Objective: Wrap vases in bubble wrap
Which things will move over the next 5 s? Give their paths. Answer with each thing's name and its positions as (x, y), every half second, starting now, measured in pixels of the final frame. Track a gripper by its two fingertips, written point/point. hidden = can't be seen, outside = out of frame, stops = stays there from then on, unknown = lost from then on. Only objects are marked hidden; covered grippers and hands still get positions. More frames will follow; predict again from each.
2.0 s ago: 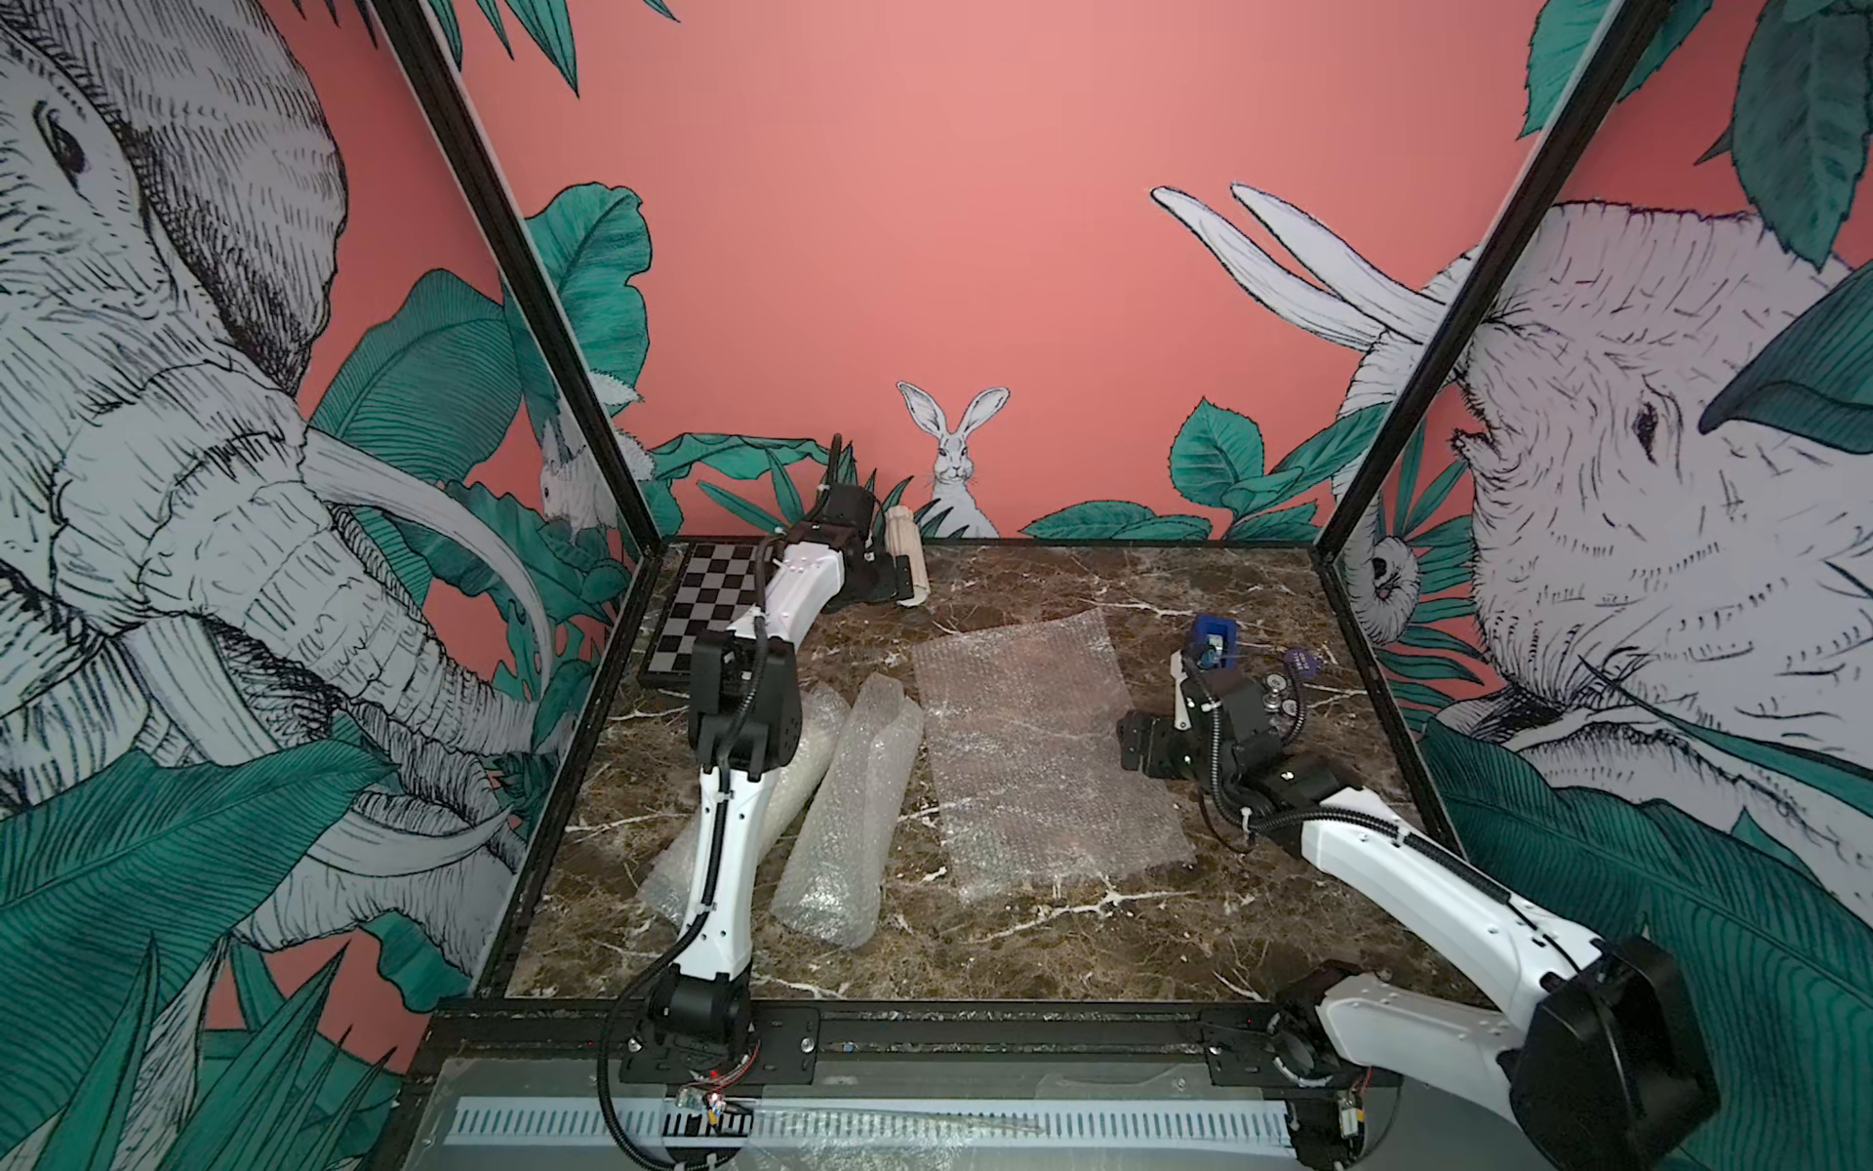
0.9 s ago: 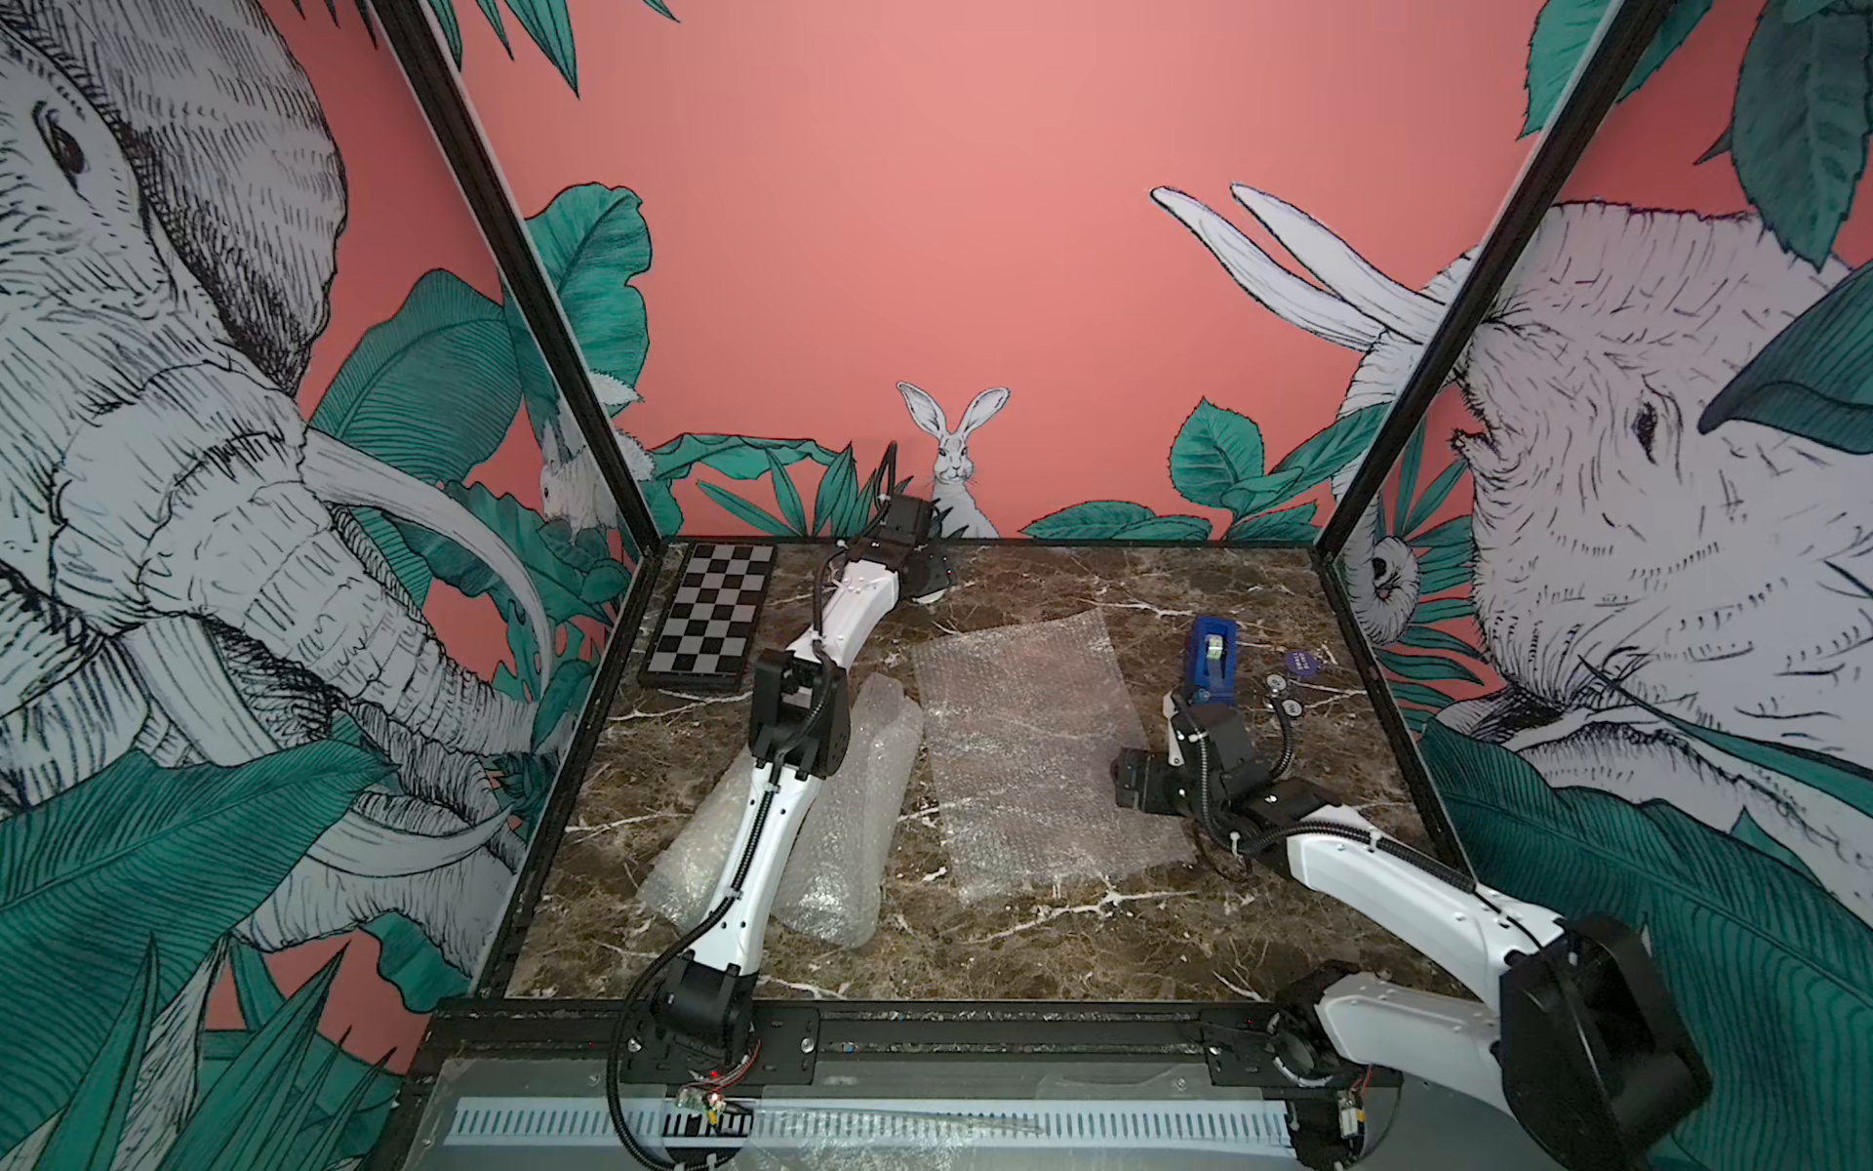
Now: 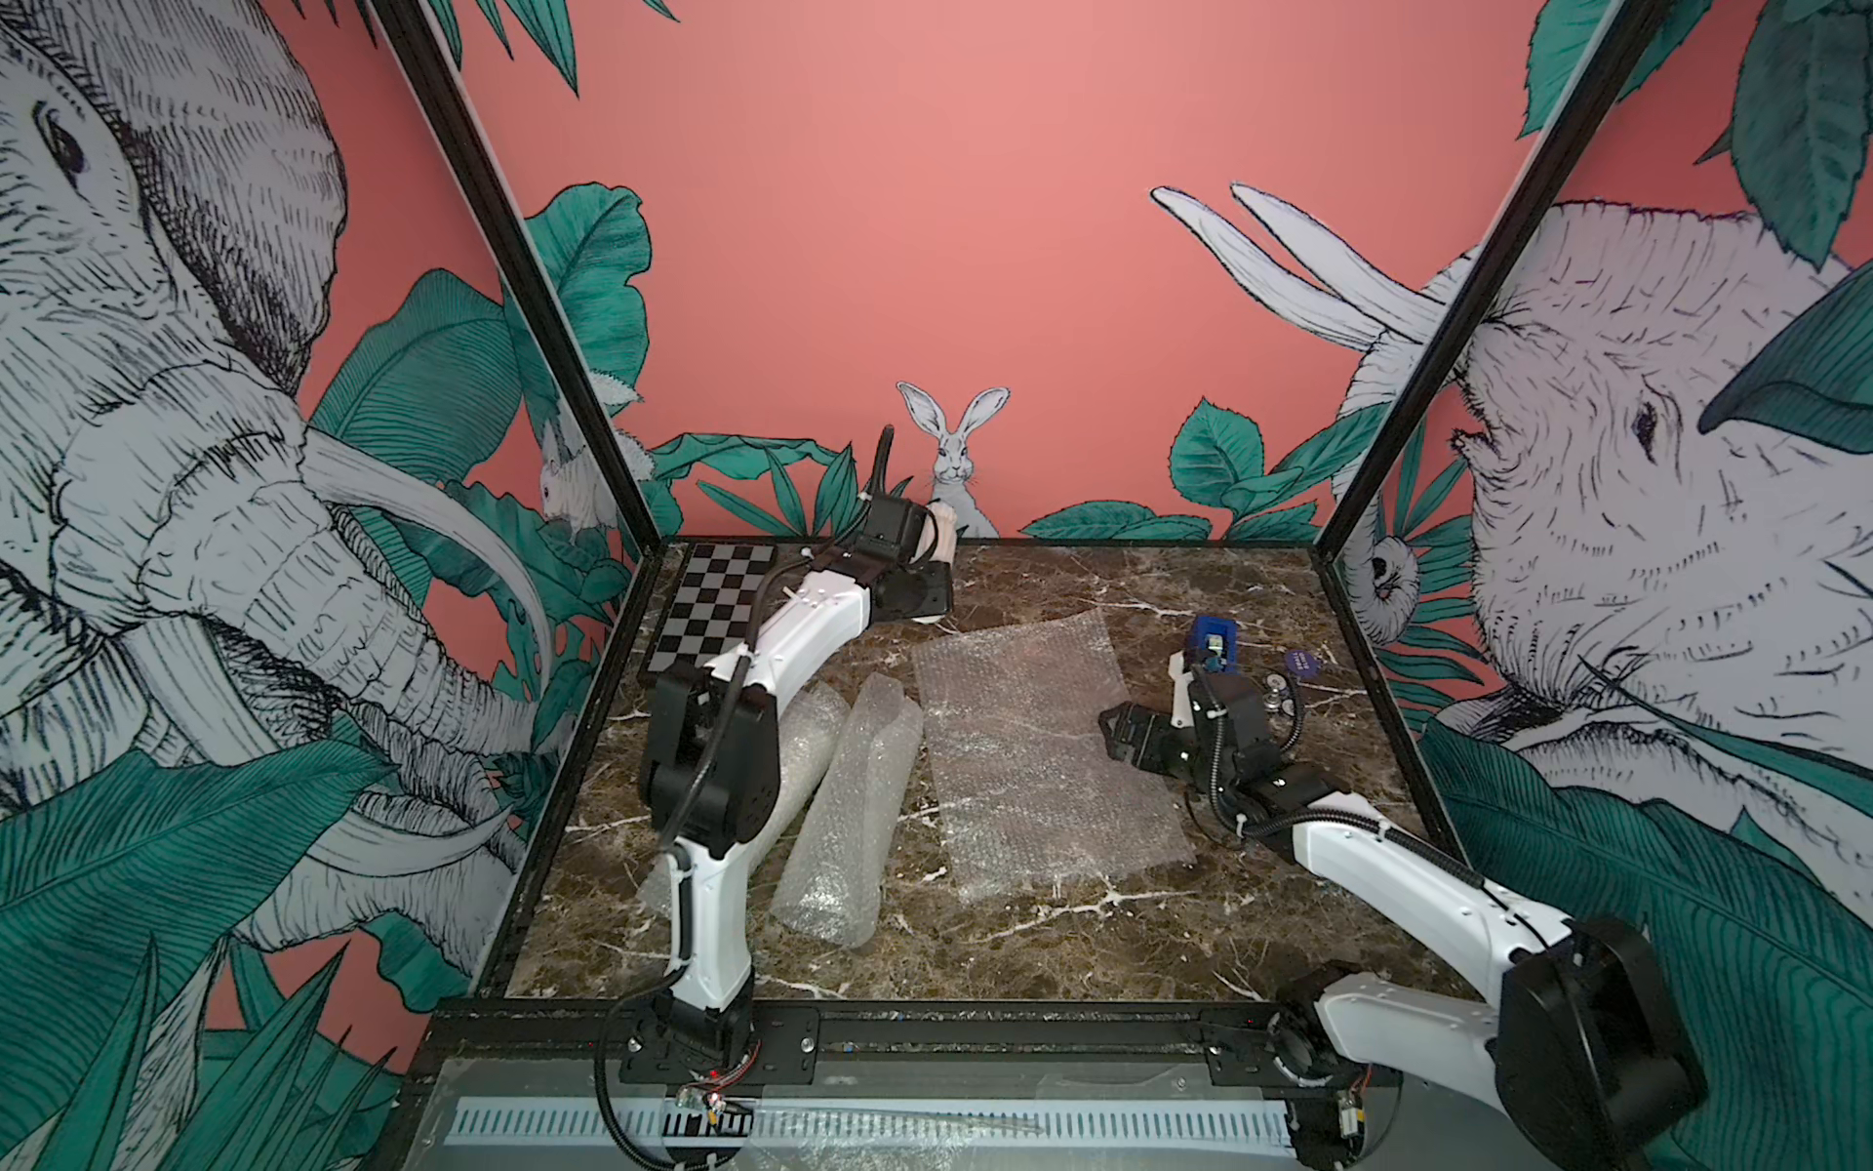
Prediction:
cream ribbed vase: (936, 562) (1024, 648) (1051, 682) (1088, 706) (1137, 720) (1171, 758) (1153, 767) (1118, 779) (1087, 802) stops
robot's left gripper: (913, 598)/(951, 593) (1011, 701)/(1047, 709) (1032, 732)/(1068, 744) (1034, 743)/(1069, 756) (1007, 720)/(1067, 738) (958, 686)/(1016, 690) (990, 673)/(1035, 679) (955, 651)/(1013, 652) (886, 670)/(947, 663) (886, 683)/(947, 677) (894, 683)/(955, 681)
robot's right gripper: (1103, 717)/(1157, 734) (1080, 677)/(1106, 703) (1061, 693)/(1080, 720) (1055, 698)/(1066, 718) (1110, 711)/(1135, 730) (1153, 756)/(1194, 759) (1145, 765)/(1186, 756) (1094, 777)/(1125, 747) (1066, 816)/(1076, 773) (1072, 834)/(1073, 789) (1074, 842)/(1073, 776)

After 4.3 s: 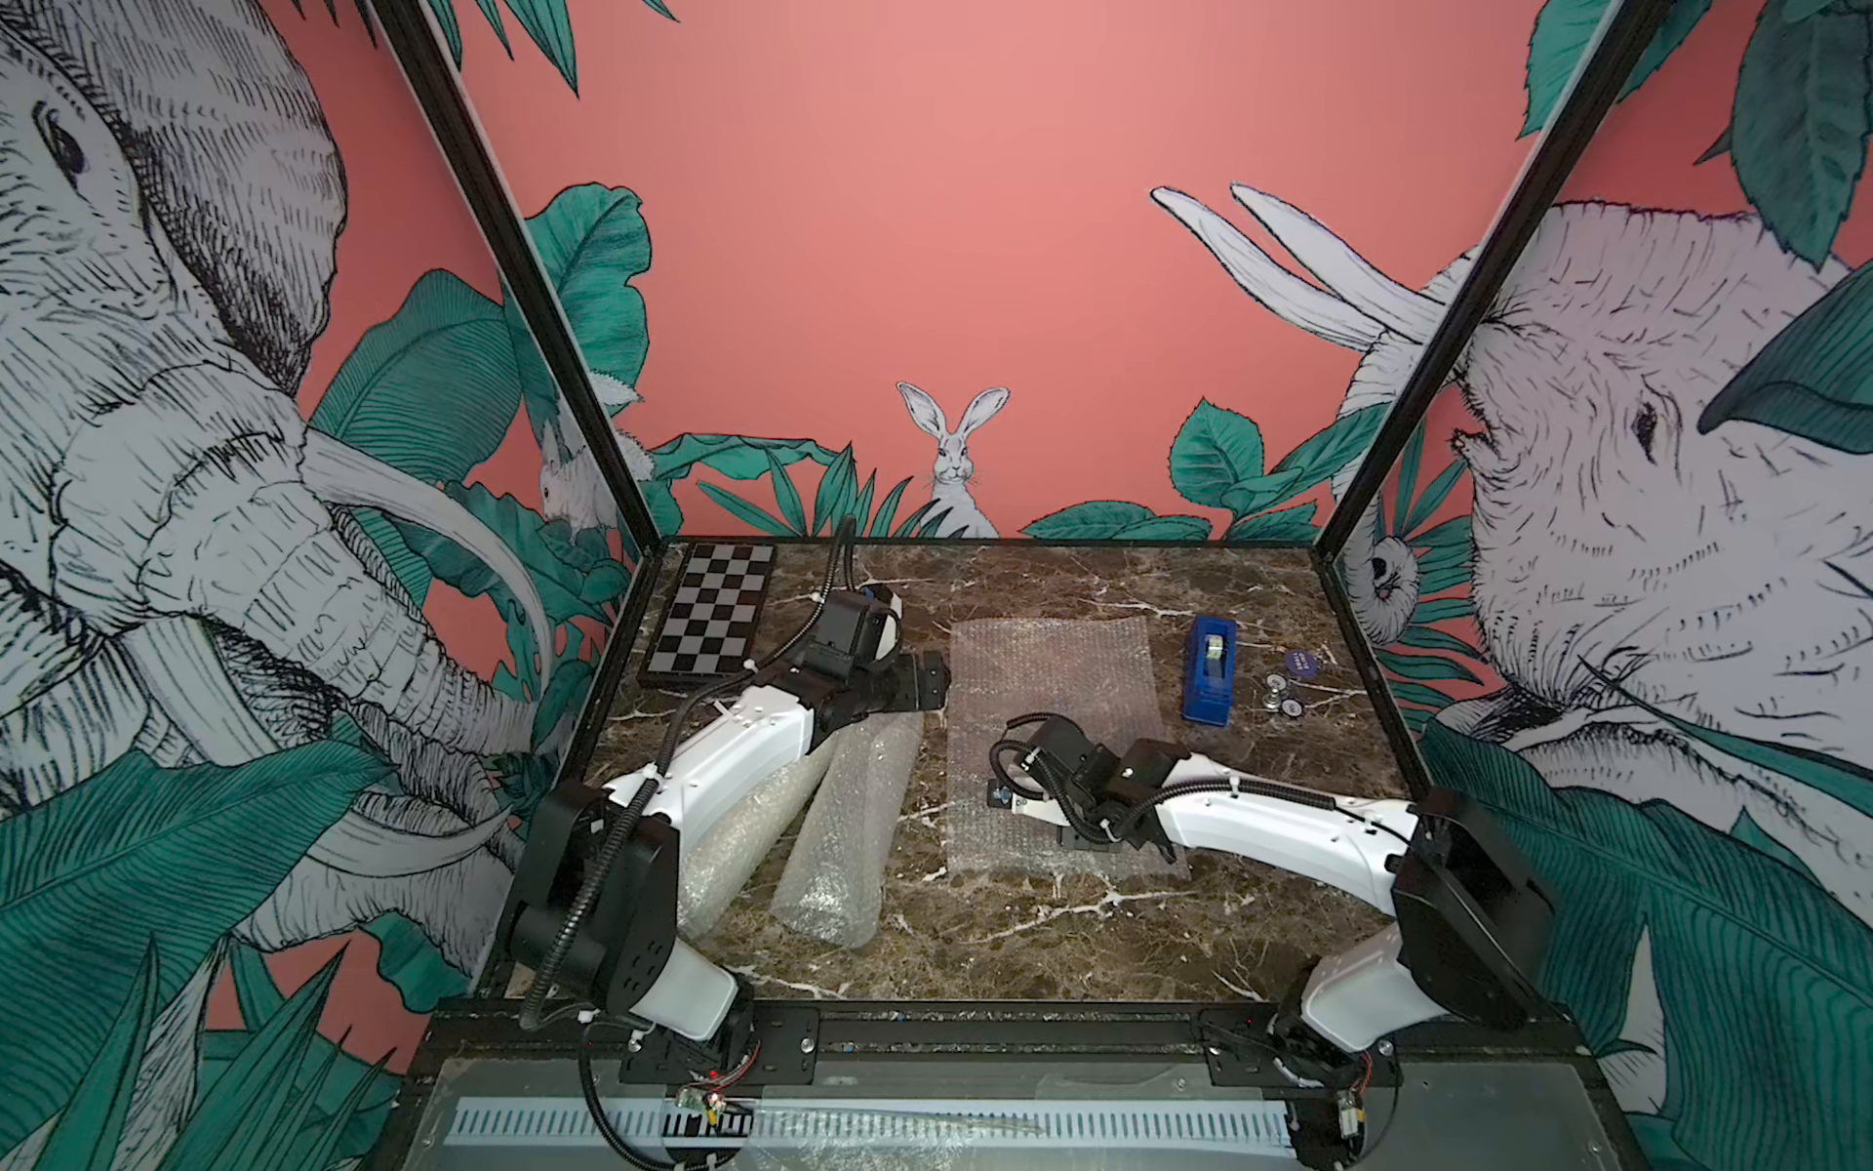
cream ribbed vase: (1080, 811) (1079, 810) (1078, 809) (1077, 808) (1077, 808) (1077, 801) (1077, 794) (1077, 788) (1076, 782) (1070, 773) (1065, 762)
robot's left gripper: (887, 683)/(947, 677) (886, 683)/(947, 678) (935, 685)/(993, 690) (988, 711)/(1039, 722) (995, 724)/(1043, 734) (1013, 737)/(1058, 750) (1019, 742)/(1058, 754) (1022, 742)/(1057, 753) (1023, 734)/(1058, 745) (947, 657)/(992, 659) (965, 762)/(1008, 761)
robot's right gripper: (1076, 820)/(1080, 776) (1074, 848)/(1071, 789) (1066, 833)/(1073, 773) (1083, 898)/(1083, 850) (1082, 875)/(1083, 848) (1077, 835)/(1077, 835) (1081, 808)/(1081, 808) (1086, 792)/(1092, 782) (1083, 779)/(1097, 760) (1076, 767)/(1091, 748) (1080, 749)/(1100, 732)

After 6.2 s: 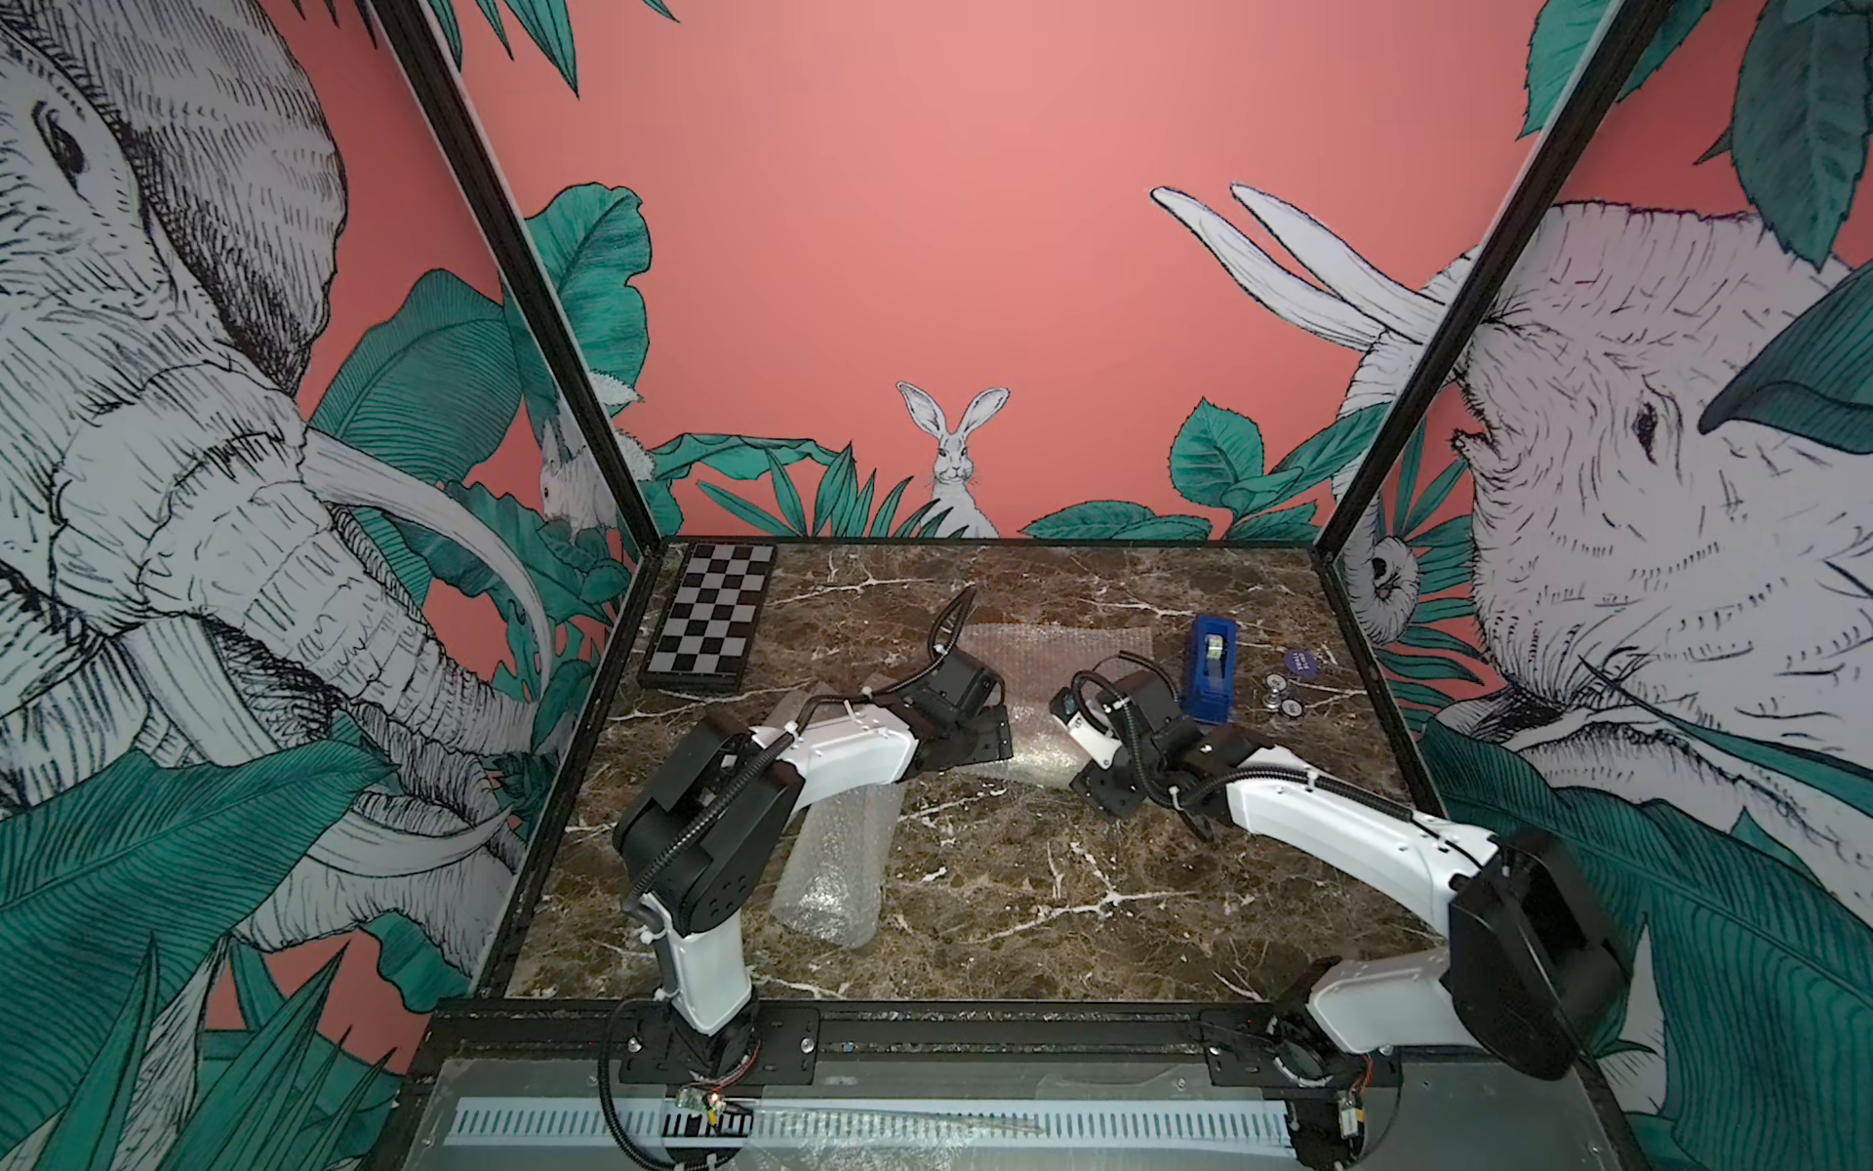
bubble wrap sheet: (1059, 708) (1066, 710) (1073, 711) (1076, 725) (1075, 736) (1069, 738) (1071, 741) (1072, 741) (1075, 740) stops
robot's left gripper: (952, 742)/(1003, 733) (948, 740)/(999, 730) (947, 715)/(997, 705) (940, 682)/(993, 671) (956, 698)/(1007, 689) (985, 707)/(1032, 698) (995, 704)/(1036, 698) (996, 703)/(1037, 698) (997, 705)/(1039, 698) (997, 697)/(1051, 690) (1020, 715)/(1068, 707)
robot's right gripper: (1078, 783)/(1114, 742) (1071, 791)/(1103, 742) (1068, 784)/(1097, 740) (1059, 788)/(1089, 767) (1024, 768)/(1052, 778) (1014, 758)/(1035, 776) (1029, 755)/(1063, 780) (1025, 768)/(1066, 773) (1027, 781)/(1068, 779) (1048, 772)/(1070, 780) (1064, 770)/(1076, 781)

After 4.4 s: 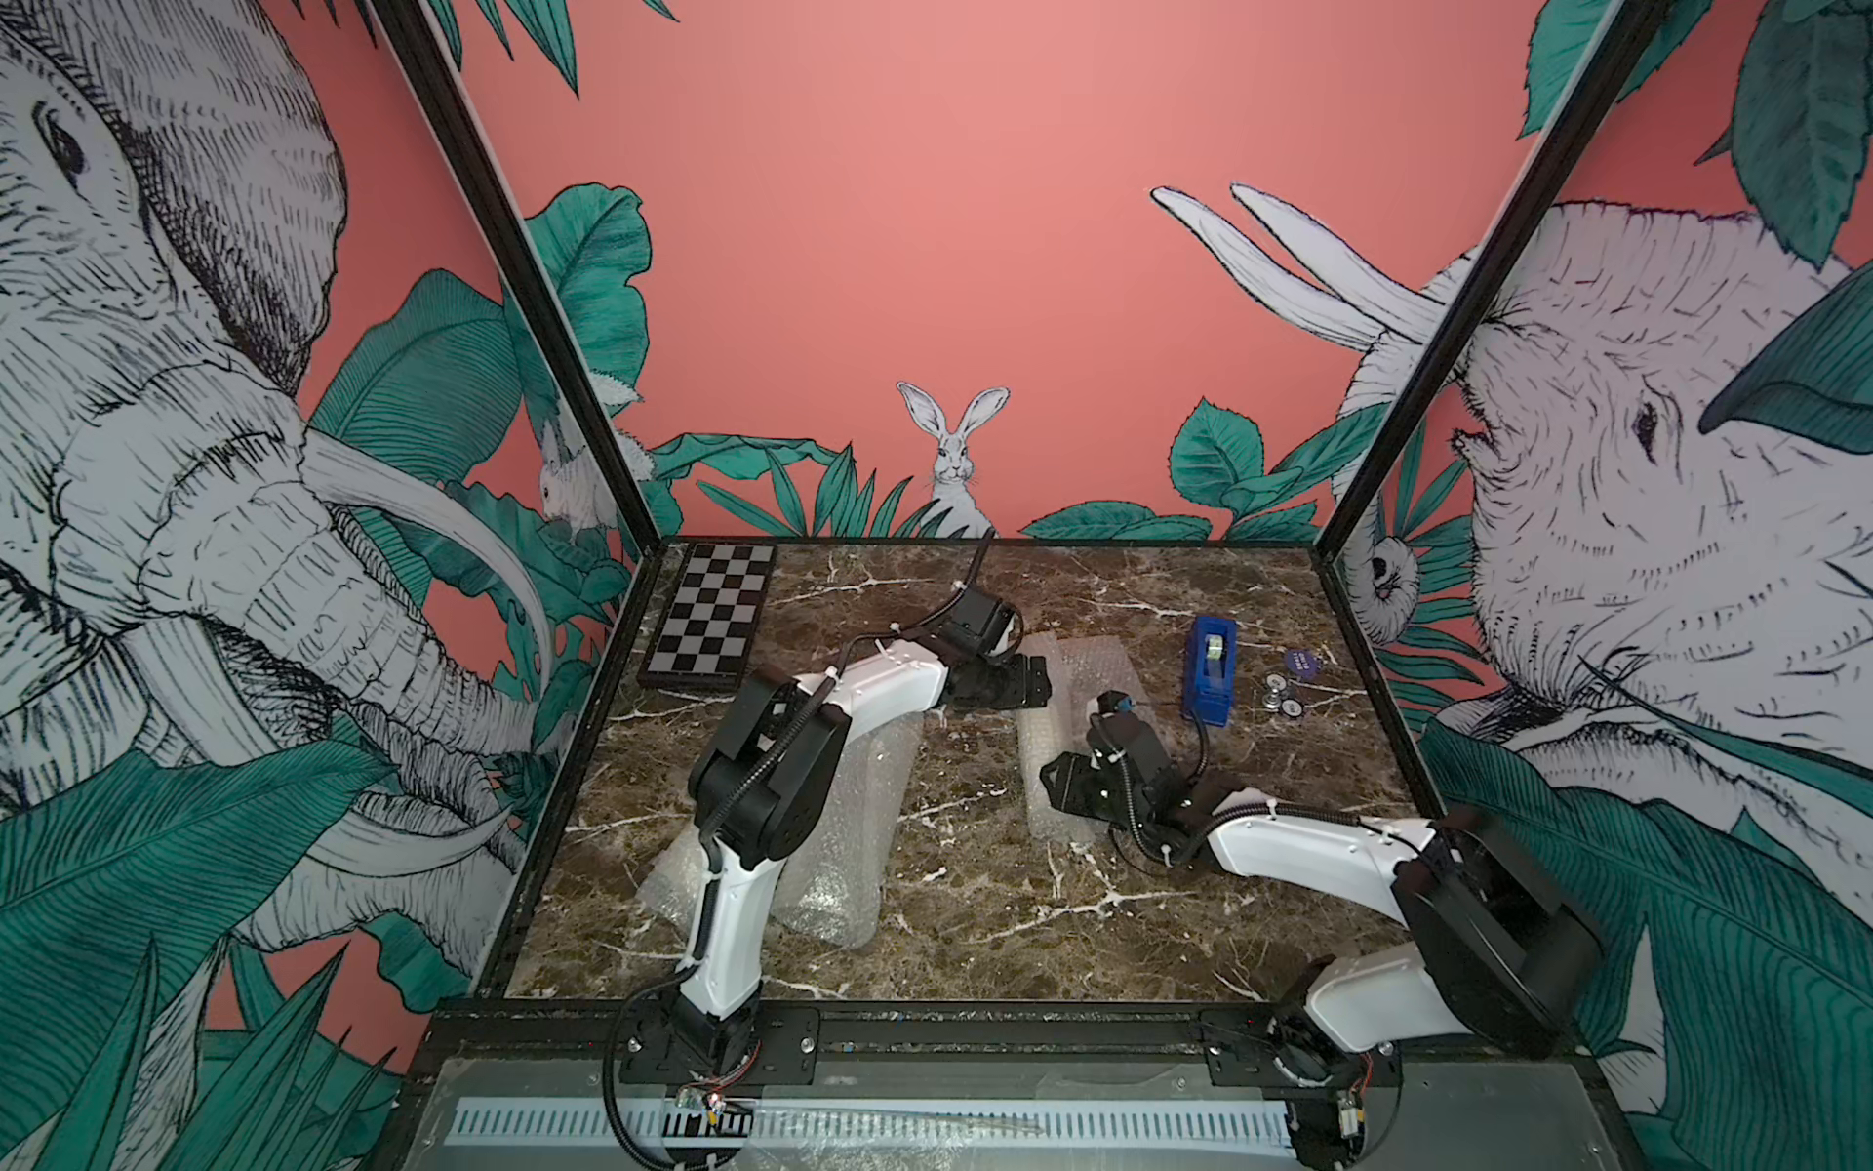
cream ribbed vase: (1045, 749) (1051, 744) (1062, 744) (1074, 744) (1085, 744) (1083, 745) (1084, 747) (1096, 745) stops
bubble wrap sheet: (1080, 738) (1086, 735) (1093, 735) (1100, 735) (1102, 735) (1099, 738) (1099, 741) (1107, 739) stops
robot's left gripper: (996, 697)/(1050, 691) (1015, 710)/(1062, 702) (1028, 730)/(1077, 725) (1034, 726)/(1086, 721) (1051, 708)/(1097, 704) (1057, 721)/(1094, 719) (1065, 720)/(1097, 718) (1056, 713)/(1104, 712) (1078, 711)/(1118, 712) stops
robot's right gripper: (1045, 774)/(1070, 780) (1061, 770)/(1075, 781) (1078, 771)/(1090, 781) (1105, 773)/(1127, 787) (1120, 791)/(1146, 803) (1101, 762)/(1129, 774) (1081, 763)/(1106, 772) (1111, 766)/(1130, 774) (1129, 768)/(1152, 778) (1154, 763)/(1177, 779) (1153, 765)/(1159, 769)

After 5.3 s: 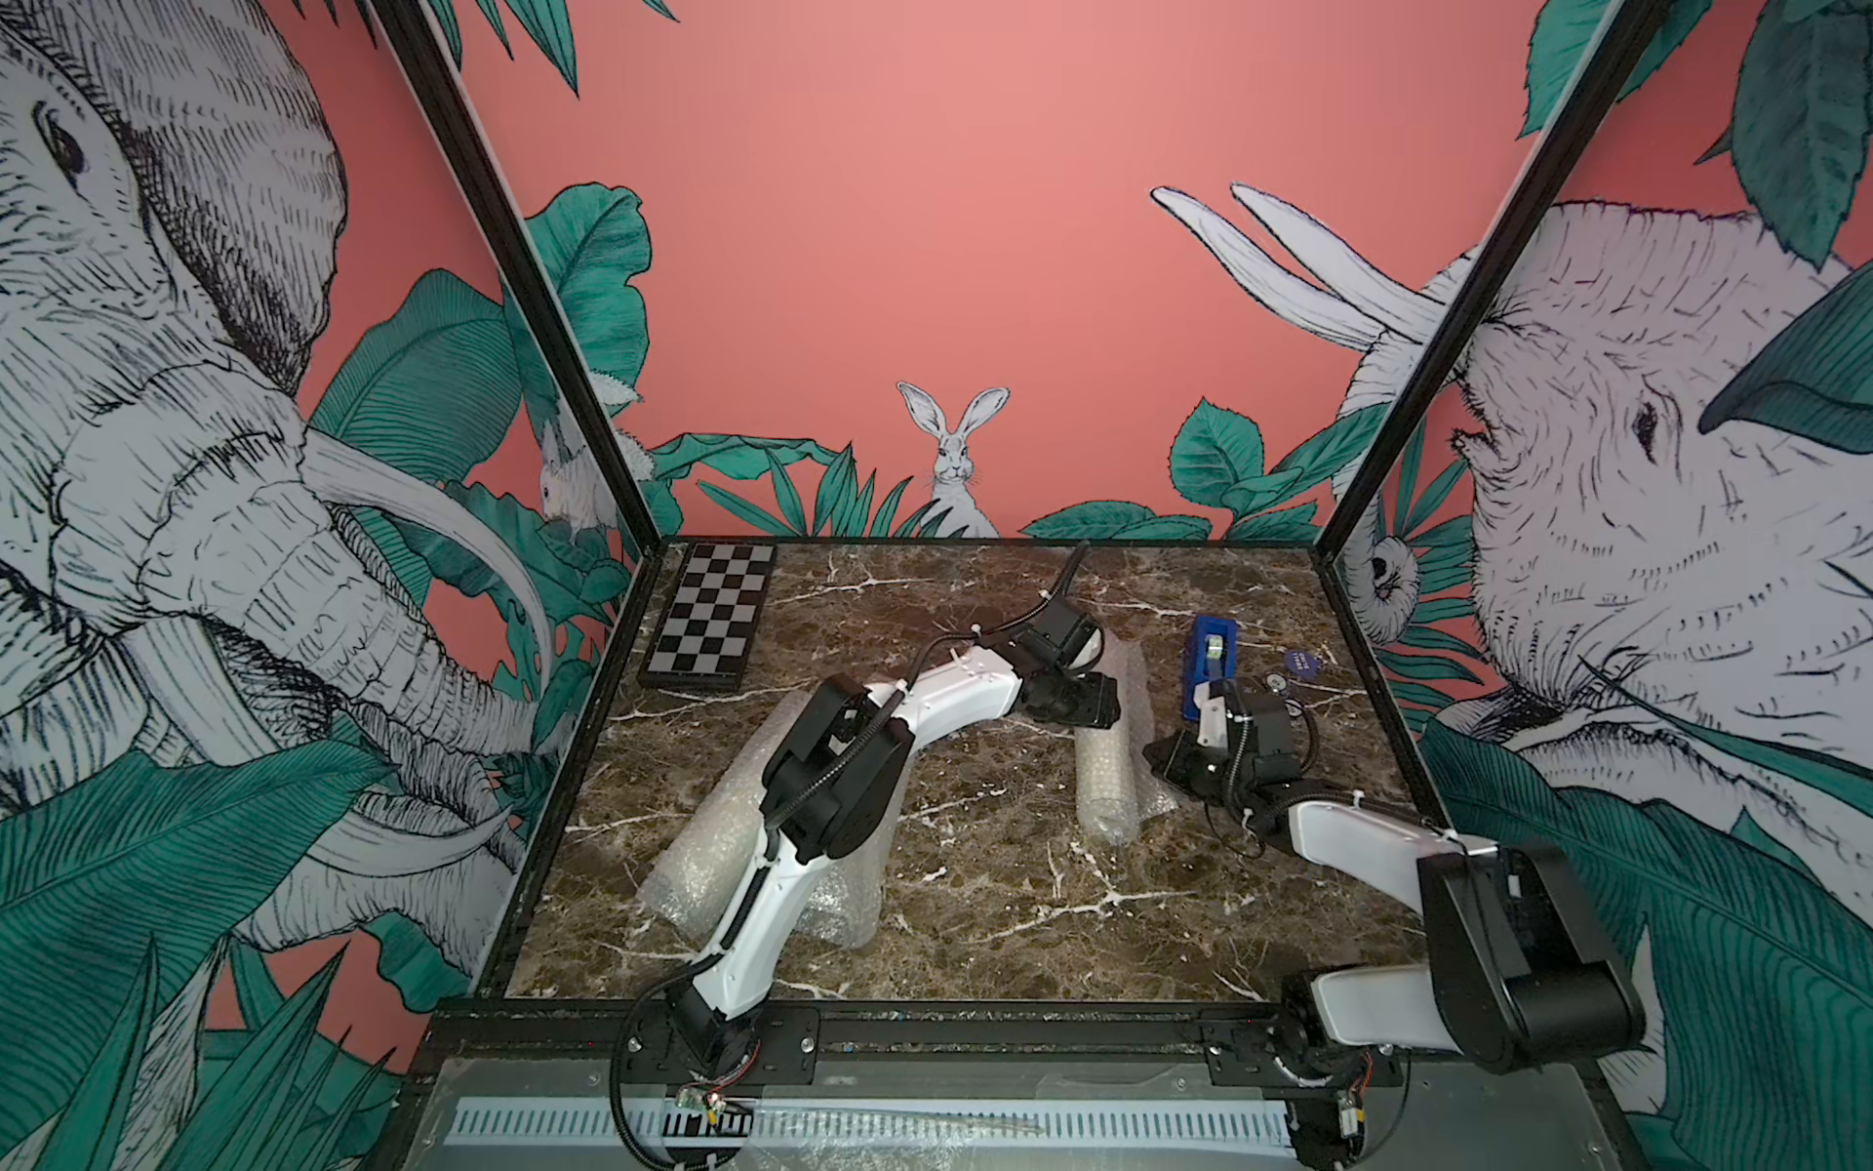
cream ribbed vase: (1106, 744) (1101, 742) (1093, 738) (1088, 735) (1081, 737) stops
bubble wrap sheet: (1115, 738) (1109, 736) (1102, 732) (1096, 729) (1090, 731) (1079, 736) stops
robot's right gripper: (1145, 751)/(1145, 751) (1119, 747)/(1119, 747) (1107, 736)/(1107, 736) (1099, 735)/(1105, 737) (1163, 694)/(1182, 703) (1231, 674)/(1244, 686) (1214, 671)/(1222, 681) (1207, 664)/(1212, 670) (1208, 667)/(1208, 667) (1215, 663)/(1215, 663) (1213, 722)/(1213, 723)

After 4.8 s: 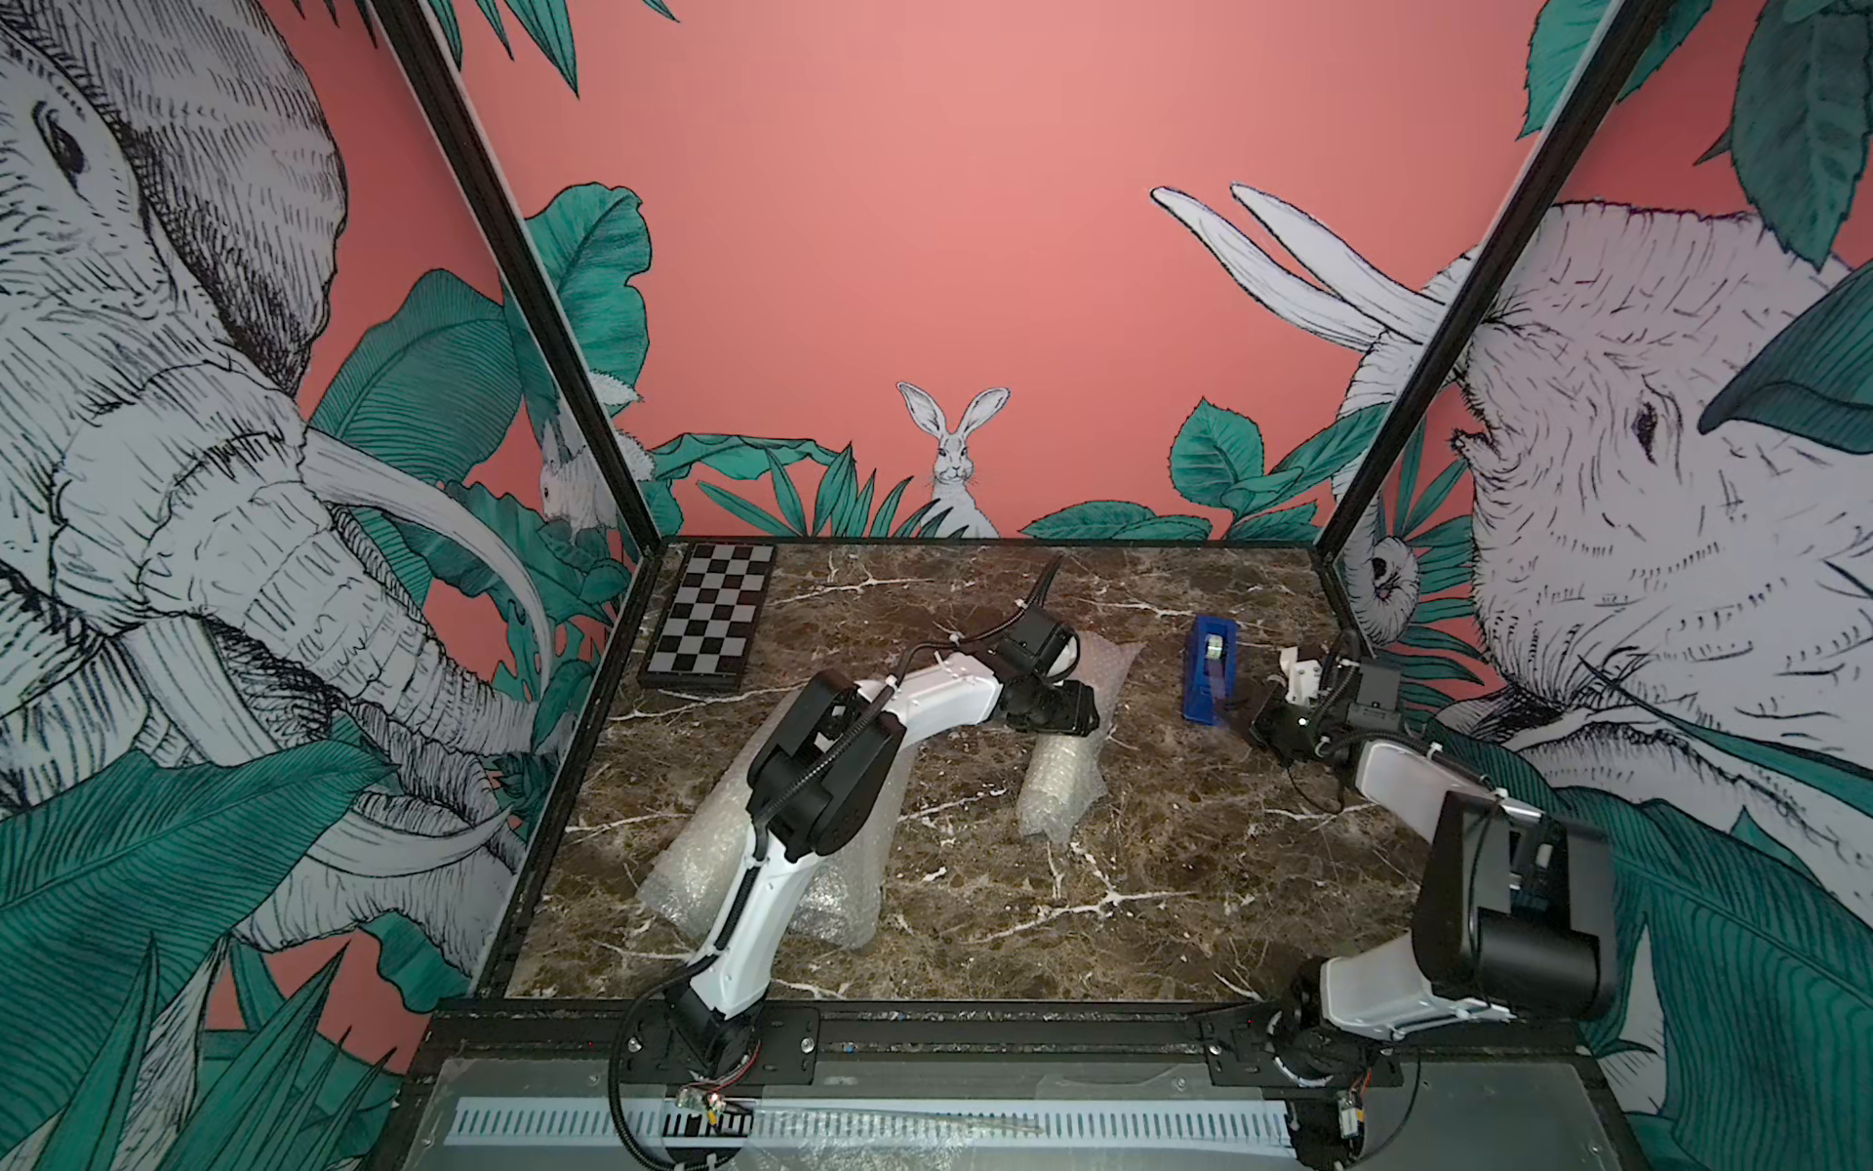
cream ribbed vase: (1068, 744) (1068, 744) (1068, 744) (1060, 752) (1053, 764) (1049, 772) stops
bubble wrap sheet: (1074, 738) (1074, 738) (1074, 738) (1068, 744) (1062, 755) (1058, 763) stops
robot's left gripper: (1058, 720)/(1094, 720) (1058, 720)/(1094, 720) (1059, 720)/(1095, 722) (1059, 726)/(1095, 730) (1056, 744)/(1091, 752) stops
robot's right gripper: (1214, 704)/(1214, 705) (1205, 723)/(1205, 723) (1184, 713)/(1184, 713) (1141, 731)/(1141, 731) (1102, 715)/(1102, 715) (1090, 731)/(1090, 731) (1086, 729)/(1087, 729) (1084, 734)/(1087, 733) (1080, 728)/(1092, 725) (1076, 721)/(1099, 716) (1094, 731)/(1140, 729)

